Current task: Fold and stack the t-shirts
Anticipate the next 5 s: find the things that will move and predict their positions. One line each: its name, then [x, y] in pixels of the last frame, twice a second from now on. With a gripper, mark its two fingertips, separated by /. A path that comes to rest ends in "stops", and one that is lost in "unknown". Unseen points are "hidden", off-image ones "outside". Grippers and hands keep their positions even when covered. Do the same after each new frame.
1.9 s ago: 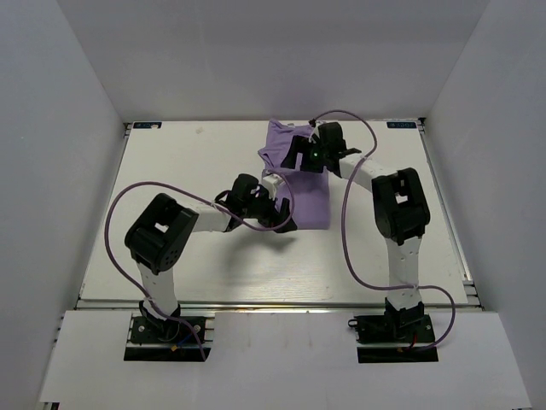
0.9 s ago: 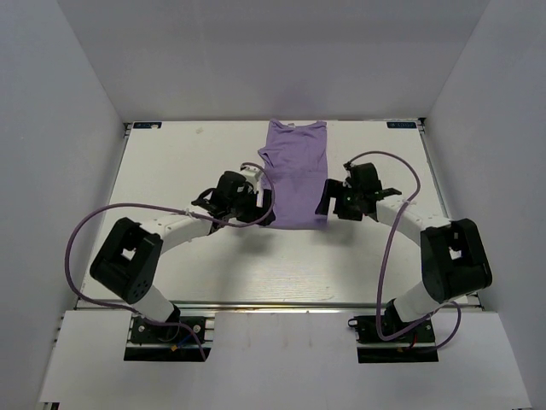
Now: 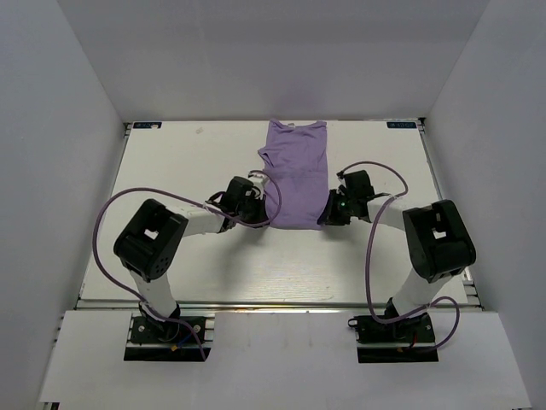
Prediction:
purple t-shirt: [296, 176] [295, 192] [295, 198] [294, 198] [294, 199] [294, 194] stops
robot's left gripper: [269, 223]/[269, 223] [266, 236]/[266, 236] [268, 214]/[268, 214] [267, 187]/[267, 187] [264, 176]/[264, 176] [262, 165]/[262, 165] [244, 147]/[267, 144] [260, 159]/[280, 159] [270, 177]/[287, 178] [271, 177]/[288, 180] [255, 168]/[276, 169]
robot's right gripper: [319, 222]/[319, 222] [327, 233]/[327, 233] [332, 220]/[332, 220] [328, 201]/[328, 201] [327, 186]/[327, 186] [324, 173]/[324, 173] [319, 145]/[332, 154] [319, 148]/[332, 154] [301, 166]/[314, 175] [306, 164]/[317, 173] [324, 158]/[340, 163]

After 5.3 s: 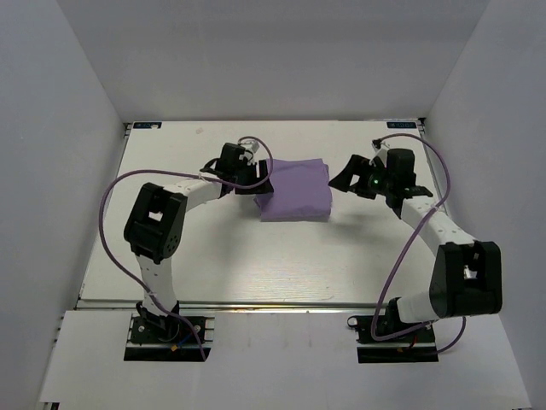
purple t-shirt: [294, 190] [288, 188] [276, 186] [213, 179] [177, 166] [167, 163] [166, 163] [166, 163] [166, 163] [163, 160] [159, 157]
robot's left gripper: [256, 191]/[273, 190] [277, 198]/[277, 198] [250, 189]/[250, 189] [181, 174]/[181, 174] [141, 156]/[141, 156] [134, 160]/[134, 160] [124, 166]/[145, 159] [128, 174]/[151, 165] [157, 183]/[180, 172] [172, 182]/[194, 173] [175, 173]/[196, 164]
robot's right gripper: [330, 182]/[348, 187] [336, 192]/[356, 197] [339, 196]/[360, 201] [341, 197]/[362, 201] [344, 201]/[367, 206] stops

